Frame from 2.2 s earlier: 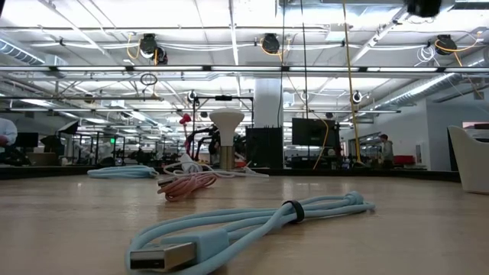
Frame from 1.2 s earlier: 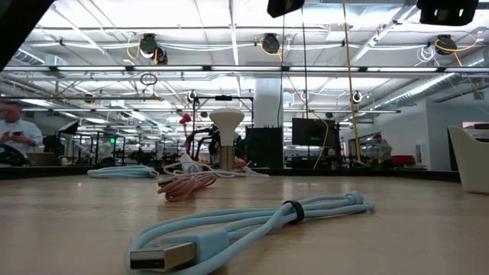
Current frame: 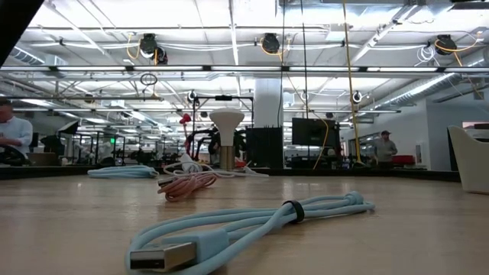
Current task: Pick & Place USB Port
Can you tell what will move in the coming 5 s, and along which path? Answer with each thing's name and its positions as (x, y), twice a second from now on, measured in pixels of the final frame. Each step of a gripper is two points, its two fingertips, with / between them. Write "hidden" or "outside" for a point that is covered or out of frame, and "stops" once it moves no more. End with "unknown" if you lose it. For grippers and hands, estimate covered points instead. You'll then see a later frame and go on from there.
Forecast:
white plastic bin: (471, 160) (471, 160) (471, 160) (471, 160) (471, 160) (471, 160) (468, 160) (455, 162) (448, 163) stops
robot's left gripper: outside outside outside outside outside outside outside outside outside (136, 65)/(142, 65) (82, 128)/(101, 121)

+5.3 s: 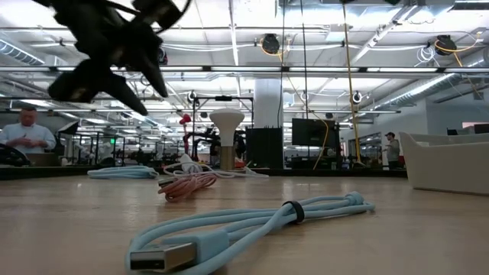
pink USB cable: (187, 186) (187, 186) (187, 186) (187, 186) (187, 188) (257, 95) hidden hidden hidden hidden (457, 85)
robot's left gripper: (147, 114)/(166, 97) (182, 154)/(204, 143) (170, 162)/(191, 156) (183, 162)/(204, 154) (183, 199)/(202, 195) (264, 85)/(266, 83) outside outside outside outside outside
robot's right gripper: outside outside/(337, 5) outside/(341, 1) outside outside outside outside outside outside (351, 16)/(352, 18) (455, 101)/(456, 101)

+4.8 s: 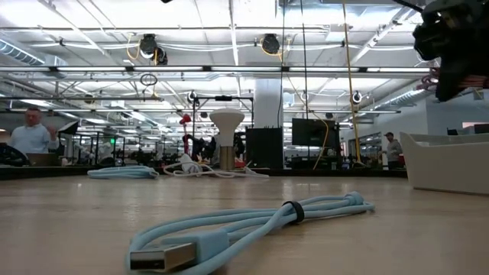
pink USB cable: (455, 80) (461, 92) (445, 137) (445, 137) (445, 137) (448, 141) (452, 147) hidden hidden hidden hidden
robot's left gripper: outside outside (231, 8)/outside (229, 9)/outside (231, 7)/outside (230, 7)/outside (229, 4)/outside outside (211, 86)/(225, 50) (278, 152)/(302, 130) (243, 237)/(260, 234)
robot's right gripper: (434, 91)/(435, 92) (468, 107)/(470, 109) (473, 103)/(482, 111) (456, 104)/(463, 109) (442, 117)/(442, 117) (455, 131)/(455, 131) (481, 147)/(481, 147) (436, 94)/(436, 94) outside outside/(375, 5) outside/(370, 6)

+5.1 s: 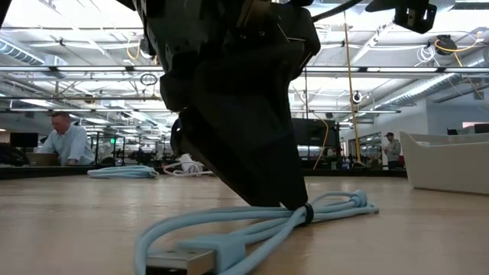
light blue USB cable with black strap: (252, 232) (251, 232) (257, 226) (249, 214) (264, 100) (307, 8) (296, 7) (301, 3) hidden (449, 79) (457, 90)
robot's left gripper: (244, 228)/(261, 223) (274, 203)/(300, 183) (294, 225)/(296, 223) (293, 188)/(293, 188) (276, 78)/(276, 78) outside outside outside outside (254, 34)/(273, 9) (255, 31)/(268, 13)
robot's right gripper: outside/(369, 7) outside/(368, 7) outside/(368, 7) outside/(368, 7) outside/(360, 5) outside outside outside outside (397, 73)/(398, 73) (467, 103)/(467, 103)

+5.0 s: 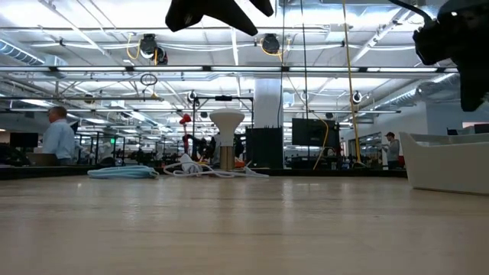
light blue coiled USB cable: (123, 173) (123, 173) (123, 173) (123, 173) (123, 173) (123, 173) (114, 174) (96, 177) (96, 177) (95, 177) (91, 178)
robot's left gripper: (255, 31)/(268, 13) (255, 33)/(269, 15) (185, 76)/(198, 73) (119, 121)/(123, 128) (129, 151)/(131, 160) (120, 165)/(124, 173) (110, 179)/(111, 180) (107, 109)/(107, 109) (89, 141)/(84, 140) (87, 194)/(74, 203) (87, 200)/(85, 201)
robot's right gripper: (464, 100)/(464, 101) (472, 108)/(476, 112) (390, 16)/(393, 37) outside outside outside outside outside/(320, 3) outside/(301, 12) outside outside

